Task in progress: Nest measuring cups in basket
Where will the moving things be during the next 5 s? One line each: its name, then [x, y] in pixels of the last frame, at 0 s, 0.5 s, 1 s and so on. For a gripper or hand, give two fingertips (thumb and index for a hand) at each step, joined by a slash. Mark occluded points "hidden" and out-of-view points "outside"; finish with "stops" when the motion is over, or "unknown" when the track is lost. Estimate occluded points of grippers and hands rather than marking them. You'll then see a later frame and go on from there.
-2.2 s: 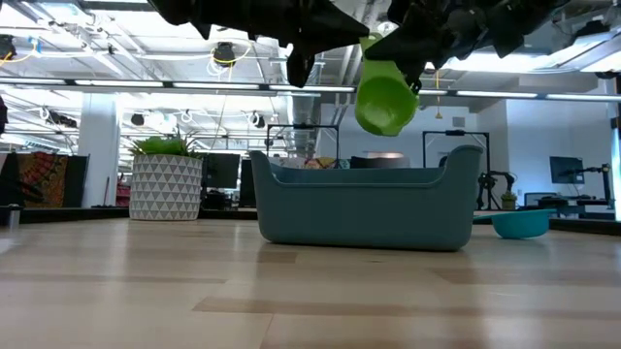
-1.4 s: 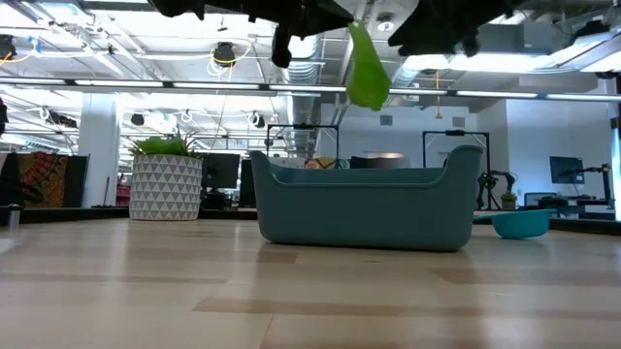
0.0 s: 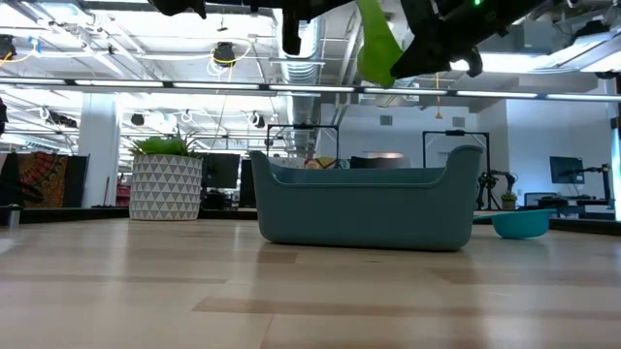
green measuring cup: [378, 48] [373, 83] hidden hidden hidden hidden hidden hidden hidden hidden hidden
teal measuring cup: [518, 223] [518, 223] [518, 223] [518, 223] [518, 223] [518, 223] [518, 223] [518, 223] [483, 209] [424, 186] [365, 162]
robot's left gripper: [357, 3]/[357, 3] [342, 59]/[343, 56] [289, 124]/[299, 122] [271, 140]/[280, 141] [270, 141]/[279, 141] [269, 142]/[278, 142] [270, 162]/[279, 162] [276, 160]/[284, 160] stops
robot's right gripper: [390, 69]/[391, 69] [388, 92]/[388, 92] [372, 124]/[372, 124] [349, 172]/[349, 172] [352, 173]/[357, 176] [357, 165]/[367, 169] [479, 182]/[479, 182] [511, 214]/[503, 209] [509, 226]/[503, 223] [465, 192]/[466, 192] [366, 144]/[366, 145]

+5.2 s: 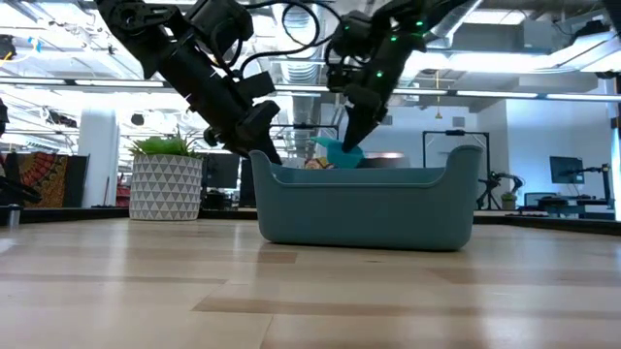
teal measuring cup: [342, 153] [330, 169] hidden hidden hidden hidden hidden hidden hidden hidden hidden
robot's left gripper: [273, 163]/[280, 163] [267, 168]/[274, 170] [267, 168]/[274, 169] [269, 170]/[276, 172] [296, 168]/[300, 169] [286, 198]/[291, 199] [292, 190]/[298, 190] [297, 177]/[302, 177] [300, 203]/[305, 204] [309, 197]/[315, 197] [285, 220]/[291, 220]
robot's right gripper: [345, 150]/[345, 150] [342, 175]/[343, 175] [341, 171]/[341, 172] [351, 148]/[355, 151] [350, 139]/[354, 143] [343, 179]/[344, 180] [335, 189]/[336, 189] [335, 187]/[336, 188] [335, 189]/[336, 190] [338, 195]/[339, 195] [364, 174]/[366, 175]

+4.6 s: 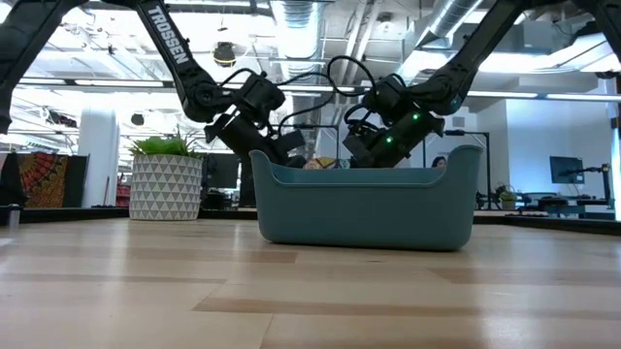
purple measuring cup: hidden hidden hidden hidden hidden hidden hidden hidden [602, 190] [481, 167] [387, 151]
robot's left gripper: [305, 202]/[311, 203] [284, 214]/[291, 214] [274, 208]/[280, 207] [292, 183]/[299, 182] [302, 173]/[309, 171] [302, 174]/[309, 172] [302, 174]/[309, 172] [302, 175]/[309, 172] [303, 176]/[310, 174] [302, 176]/[309, 174] [294, 185]/[300, 186]
robot's right gripper: [339, 194]/[340, 195] [377, 169]/[379, 170] [516, 182]/[514, 185] outside outside outside outside outside outside [469, 159]/[472, 160] [399, 156]/[402, 158]

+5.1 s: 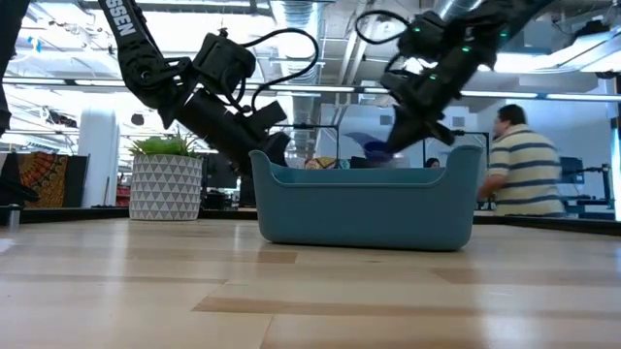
purple measuring cup: [376, 149] [343, 166] hidden hidden hidden hidden hidden hidden hidden hidden hidden
robot's left gripper: [293, 187]/[299, 187] [285, 196]/[291, 197] [283, 196]/[290, 198] [289, 186]/[295, 188] [288, 171]/[295, 172] [281, 197]/[281, 199] [300, 195]/[302, 198] [310, 169]/[313, 171] [291, 196]/[290, 198] [302, 180]/[302, 181] [307, 190]/[307, 190]
robot's right gripper: [387, 151]/[389, 153] [352, 165]/[354, 167] [348, 171]/[355, 177] [345, 169]/[355, 178] [352, 146]/[359, 152] [401, 139]/[407, 143] [418, 131]/[425, 136] [419, 129]/[426, 134] [420, 126]/[427, 131] [422, 123]/[428, 128] [422, 121]/[429, 127]

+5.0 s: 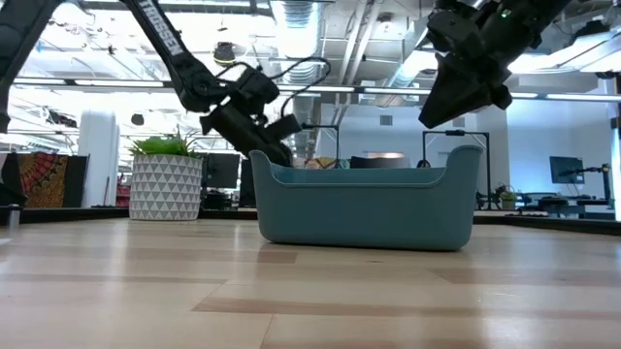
human hand: outside outside outside outside [393, 63]/[155, 24] [318, 50]/[126, 0] [150, 89]/[0, 10] [29, 49]/[0, 2] outside outside outside
robot's left gripper: [307, 190]/[307, 190] [315, 203]/[315, 203] [306, 201]/[306, 201] [337, 152]/[337, 152] [356, 181]/[356, 181] [350, 188]/[350, 188] [338, 200]/[338, 200] [325, 208]/[325, 208] [326, 187]/[326, 187] [325, 198]/[325, 198] [311, 206]/[311, 206]

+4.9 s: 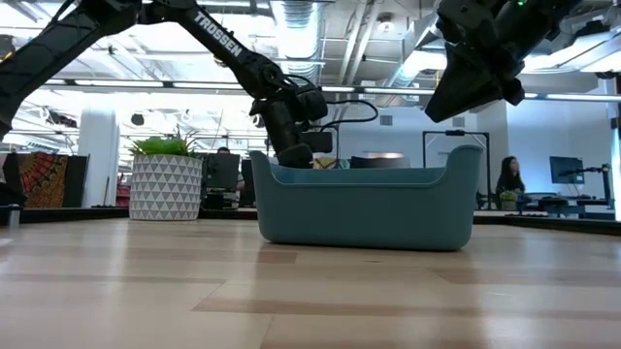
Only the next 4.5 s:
robot's left gripper: [313, 205]/[313, 205] [304, 194]/[304, 194] [289, 174]/[289, 174] [269, 172]/[269, 172] [302, 175]/[302, 175] [317, 188]/[313, 190] [331, 205]/[328, 207] [332, 205]/[331, 206] [328, 208]/[327, 209] [327, 208]/[325, 210]
robot's right gripper: [429, 115]/[436, 121] [431, 116]/[437, 122] [461, 121]/[466, 126] [518, 160]/[524, 164] [515, 186]/[521, 194] [519, 189]/[525, 197] [521, 189]/[528, 198] stops

